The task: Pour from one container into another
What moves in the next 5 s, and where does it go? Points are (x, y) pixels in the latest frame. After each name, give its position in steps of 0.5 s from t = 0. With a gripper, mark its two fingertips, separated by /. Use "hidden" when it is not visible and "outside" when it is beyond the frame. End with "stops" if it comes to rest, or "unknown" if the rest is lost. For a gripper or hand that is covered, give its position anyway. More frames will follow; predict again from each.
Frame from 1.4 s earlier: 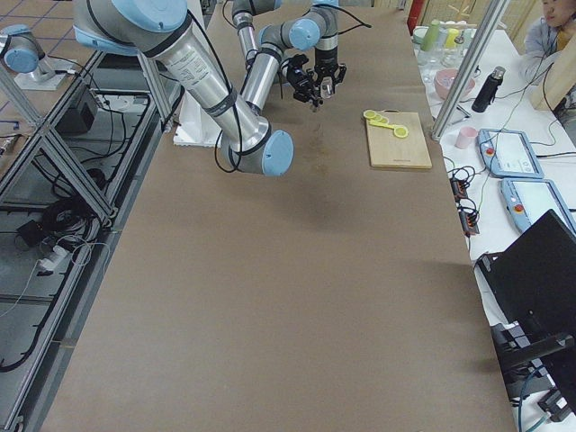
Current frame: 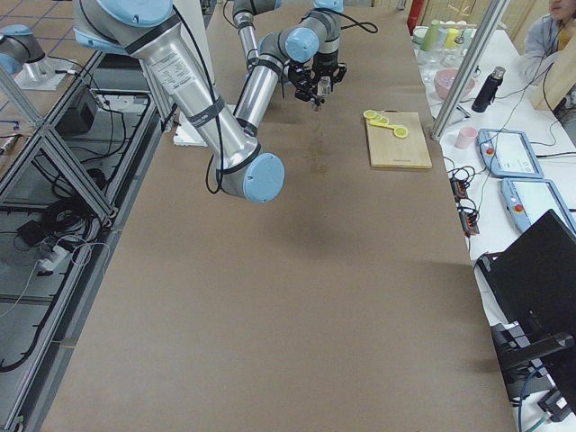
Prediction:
small clear glass cup: (324, 86) (330, 103) (337, 119) (340, 127) hidden hidden hidden hidden hidden hidden hidden
metal jigger: (318, 102) hidden hidden hidden hidden (373, 58) (377, 52) (379, 46) (375, 42) (371, 40) (366, 38)
robot's left gripper: (323, 104)/(319, 106) (328, 101)/(324, 103) (346, 87)/(343, 90) (356, 78)/(353, 81) (365, 70)/(362, 73) (375, 63)/(372, 66) (381, 56)/(379, 60) (382, 50)/(380, 54) (377, 45)/(375, 48) (374, 38)/(374, 41) (369, 39)/(369, 41)
robot's right gripper: (317, 93)/(330, 92) (324, 104)/(338, 103) (330, 122)/(344, 121) (334, 139)/(348, 139) (335, 154)/(349, 155) (336, 172)/(350, 173) (340, 186)/(354, 187) (345, 193)/(359, 196) (346, 188)/(359, 192) (340, 184)/(352, 188) (326, 184)/(338, 187)

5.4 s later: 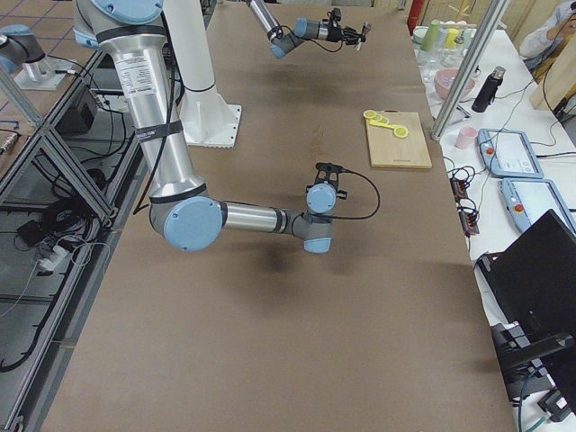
metal jigger: (363, 36) (355, 36) (349, 34) (344, 32) (341, 33) (339, 35) (337, 37) stops
robot's left gripper: (364, 39)/(365, 41) (357, 38)/(357, 41) (351, 34)/(352, 37) (346, 32)/(347, 34) (342, 34)/(343, 36) (340, 37)/(341, 39) stops
robot's right gripper: (323, 190)/(335, 192) (324, 195)/(336, 197) (325, 196)/(337, 198) (326, 196)/(339, 197) (327, 195)/(339, 197) (327, 195)/(339, 197) (327, 196)/(339, 198) (327, 198)/(339, 200) (327, 199)/(339, 200) (325, 198)/(341, 201) (322, 197)/(345, 200)

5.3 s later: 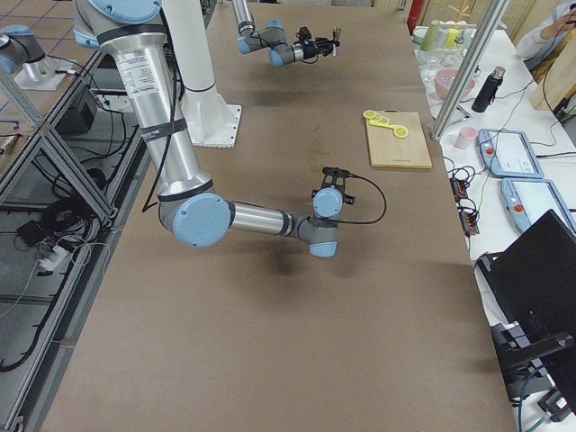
metal jigger: (336, 41) (334, 47) (333, 51) (333, 52) (332, 54) (332, 55) stops
robot's left gripper: (337, 42)/(339, 44) (336, 47)/(337, 49) (334, 53)/(336, 55) (334, 55)/(335, 57) stops
robot's right gripper: (323, 194)/(346, 198) (330, 186)/(353, 191) (339, 180)/(363, 188) (355, 184)/(379, 196) (368, 197)/(387, 215) (370, 214)/(382, 238) (358, 246)/(363, 273) (335, 280)/(336, 310) (317, 280)/(316, 311) (322, 276)/(321, 306) (323, 277)/(322, 306)

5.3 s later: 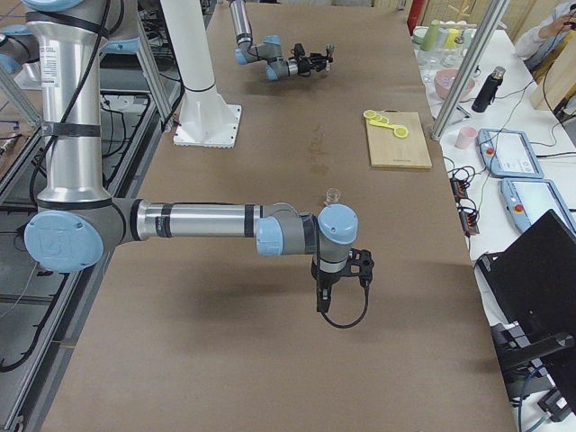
robot's left gripper: (331, 58)/(332, 60) (330, 59)/(332, 61) (330, 58)/(332, 62) (328, 56)/(332, 64) (326, 56)/(331, 66) (324, 57)/(328, 67) (322, 57)/(326, 67) (319, 56)/(322, 66) (314, 54)/(316, 64) (314, 49)/(315, 59) (314, 43)/(316, 53)

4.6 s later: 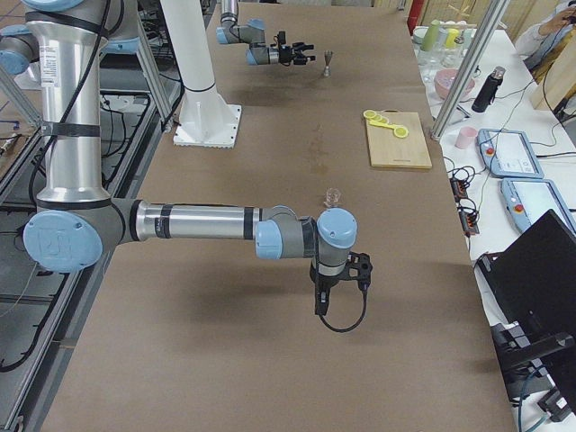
robot's left gripper: (314, 48)/(315, 58) (315, 42)/(316, 52) (318, 39)/(321, 50) (320, 38)/(323, 48) (322, 36)/(325, 46) (324, 35)/(328, 45) (326, 33)/(330, 45) (330, 34)/(333, 46) (338, 30)/(339, 44) (360, 27)/(359, 42) (384, 23)/(381, 39)

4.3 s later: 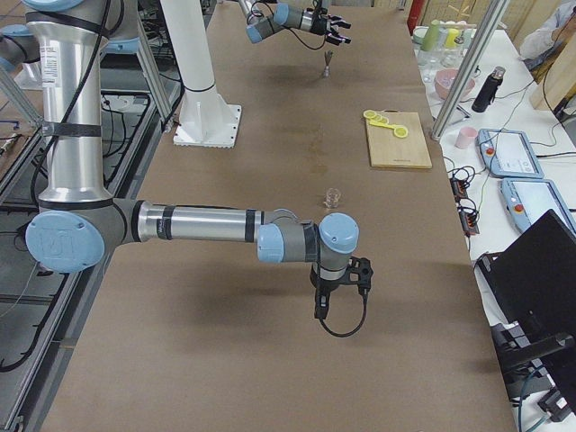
robot's left gripper: (351, 28)/(351, 42) (377, 24)/(375, 39) (390, 23)/(385, 38) (390, 16)/(385, 26) (375, 10)/(374, 19) outside/(353, 8) outside/(334, 4) outside/(323, 5) stops

